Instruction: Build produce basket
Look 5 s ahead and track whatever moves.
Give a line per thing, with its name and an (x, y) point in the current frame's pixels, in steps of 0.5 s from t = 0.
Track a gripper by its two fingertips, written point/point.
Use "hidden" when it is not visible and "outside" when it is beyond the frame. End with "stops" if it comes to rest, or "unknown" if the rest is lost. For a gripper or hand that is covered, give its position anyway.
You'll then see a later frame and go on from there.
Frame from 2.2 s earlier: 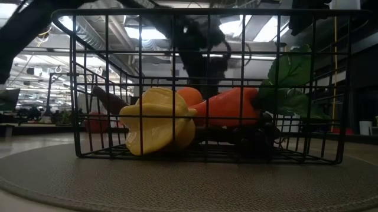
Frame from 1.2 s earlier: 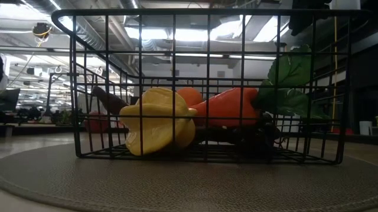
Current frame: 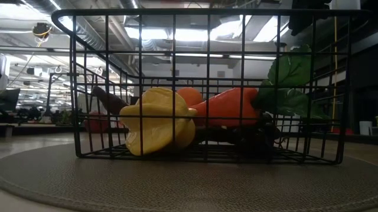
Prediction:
red pomegranate: (96, 122) (96, 122) (96, 122) (96, 122) (96, 122) (93, 122) (90, 121) (72, 121) (67, 121) stops
left gripper: outside outside outside outside (134, 49)/(141, 47) (117, 79)/(132, 79) (100, 110)/(124, 112) (102, 105)/(123, 107) (86, 94)/(112, 87) (70, 99)/(103, 93) (76, 111)/(106, 111)

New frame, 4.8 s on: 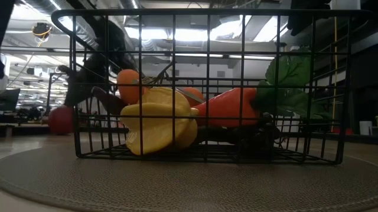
red pomegranate: (63, 120) (70, 120) (81, 121) (81, 121) (83, 121) (82, 121) (83, 121) (85, 121) stops
left gripper: (67, 108)/(100, 108) (88, 115)/(113, 115) (96, 110)/(120, 114) (92, 103)/(118, 109) (88, 96)/(115, 101) (67, 92)/(107, 89) (55, 107)/(103, 100) (75, 119)/(109, 115) (87, 109)/(121, 110) (105, 114)/(134, 114) (107, 116)/(137, 115)
right gripper: (292, 35)/(297, 34) (292, 35)/(297, 34) (300, 54)/(308, 54) (299, 53)/(307, 53) stops

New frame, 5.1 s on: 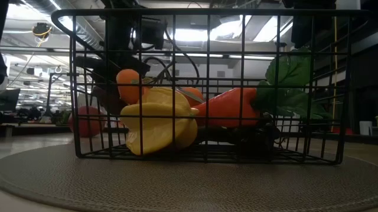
red pomegranate: (87, 121) (87, 121) (85, 121) (82, 121) (93, 105) (125, 64) (194, 1) (224, 4) (259, 57) (299, 90) (299, 90)
left gripper: (106, 115)/(137, 115) (96, 115)/(129, 118) (89, 119)/(121, 121) (79, 120)/(109, 122) (87, 100)/(116, 105) (116, 51)/(144, 61) outside outside (216, 7)/(272, 3) outside outside
right gripper: (297, 52)/(305, 52) (297, 52)/(305, 52) (297, 52)/(305, 52) (297, 52)/(305, 52) (297, 52)/(305, 52) (297, 52)/(305, 52) (297, 52)/(305, 52) (297, 52)/(305, 52) (297, 52)/(305, 52) (288, 50)/(302, 52) (249, 52)/(273, 65)

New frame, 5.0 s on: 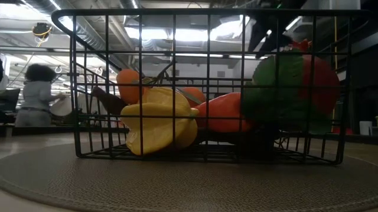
pale yellow pear: hidden hidden hidden (292, 131) (289, 130) (283, 130) hidden hidden hidden hidden hidden
left gripper: outside outside (138, 14)/(144, 13) (138, 22)/(144, 20) (136, 34)/(141, 32) (131, 48)/(137, 47) (131, 51)/(136, 49) stops
right gripper: (249, 52)/(273, 65) (244, 97)/(277, 102) (261, 123)/(296, 123) (266, 128)/(302, 127) (267, 128)/(302, 127) (265, 124)/(299, 124) (255, 124)/(289, 124) (248, 125)/(282, 125) (247, 127)/(280, 127) (247, 131)/(278, 131) (246, 132)/(275, 132)

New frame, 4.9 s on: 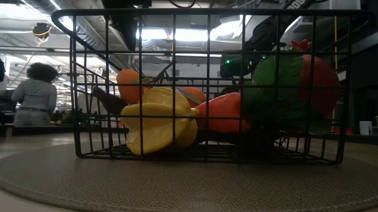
pale yellow pear: hidden hidden hidden hidden hidden (221, 41) (224, 1) (220, 0) stops
left gripper: (131, 51)/(136, 49) (131, 51)/(136, 49) (131, 51)/(136, 49) (131, 51)/(136, 49) (131, 51)/(136, 49) (127, 51)/(132, 49) (127, 51)/(132, 49) (127, 52)/(133, 50) (108, 26)/(114, 23) (77, 31)/(89, 21) (83, 62)/(115, 31)
right gripper: (246, 132)/(275, 132) (246, 132)/(274, 132) (246, 132)/(274, 132) (246, 128)/(274, 128) (246, 105)/(274, 105) (206, 34)/(243, 35) outside outside outside outside outside

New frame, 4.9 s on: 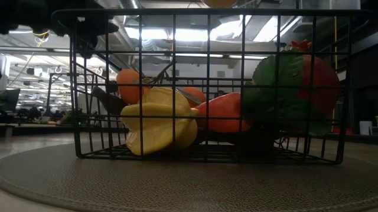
pale yellow pear: (219, 0) (219, 0) (219, 0) (220, 0) (220, 0) (220, 0) (220, 0) (221, 0) (223, 0) (219, 14) (226, 84)
left gripper: (84, 59)/(118, 28) (77, 75)/(105, 41) (72, 67)/(99, 32) (68, 59)/(95, 25) (68, 63)/(100, 36) (66, 68)/(98, 44) (69, 72)/(97, 50) (71, 75)/(98, 54) (71, 75)/(100, 57) stops

